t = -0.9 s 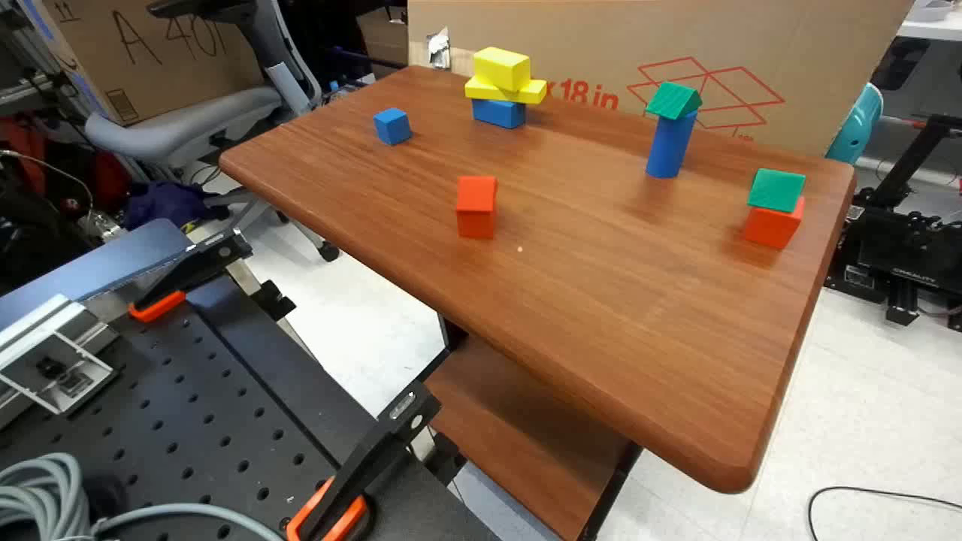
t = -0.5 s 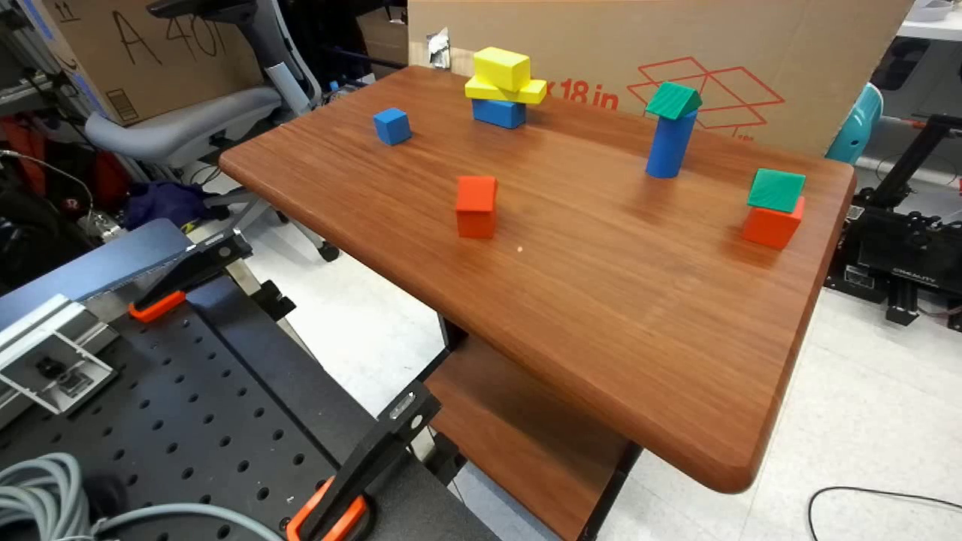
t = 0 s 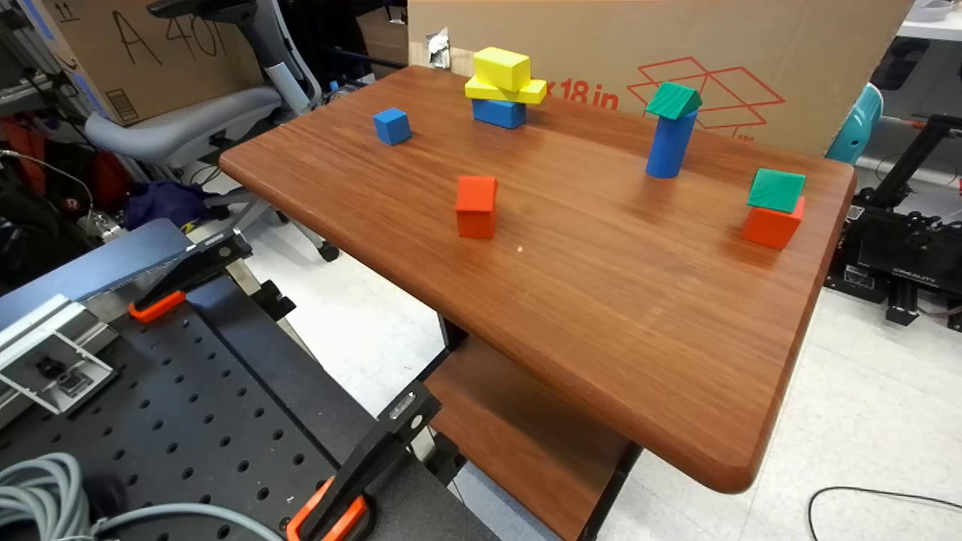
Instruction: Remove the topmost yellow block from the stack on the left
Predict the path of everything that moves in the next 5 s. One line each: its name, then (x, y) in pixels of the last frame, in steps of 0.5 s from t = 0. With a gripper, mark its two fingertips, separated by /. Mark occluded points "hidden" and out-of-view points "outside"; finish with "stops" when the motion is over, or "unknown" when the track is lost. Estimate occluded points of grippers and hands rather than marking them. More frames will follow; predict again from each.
black robot gripper: outside outside outside outside outside outside outside (469, 6)/(534, 24) (476, 36)/(536, 56) (471, 55)/(528, 73) (486, 65)/(528, 77)

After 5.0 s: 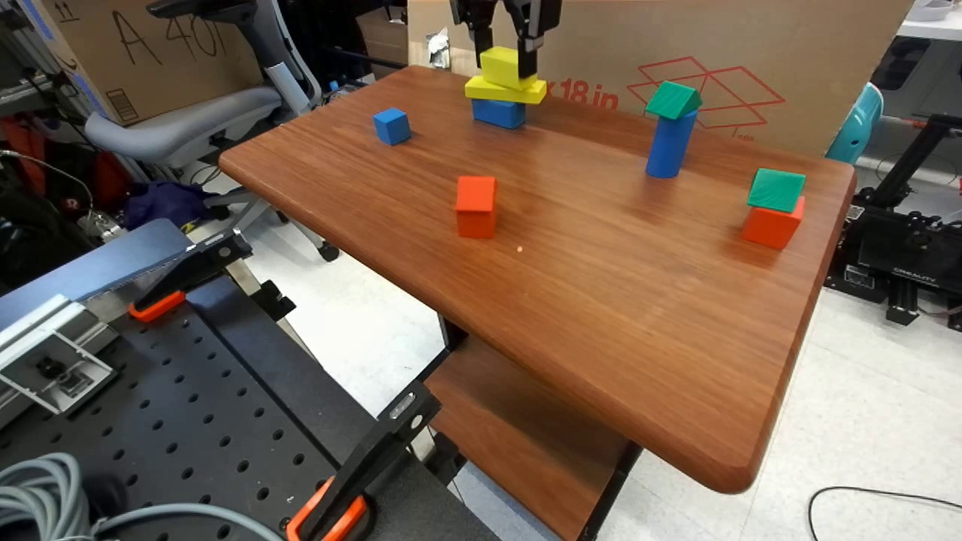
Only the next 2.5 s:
short yellow block: (508, 69) (484, 68) (446, 81) (423, 122) (427, 146) (431, 171)
black robot gripper: (486, 65)/(528, 77) (460, 65)/(504, 74) (420, 78)/(467, 87) (395, 117)/(444, 129) (397, 138)/(454, 152) (398, 158)/(464, 174)

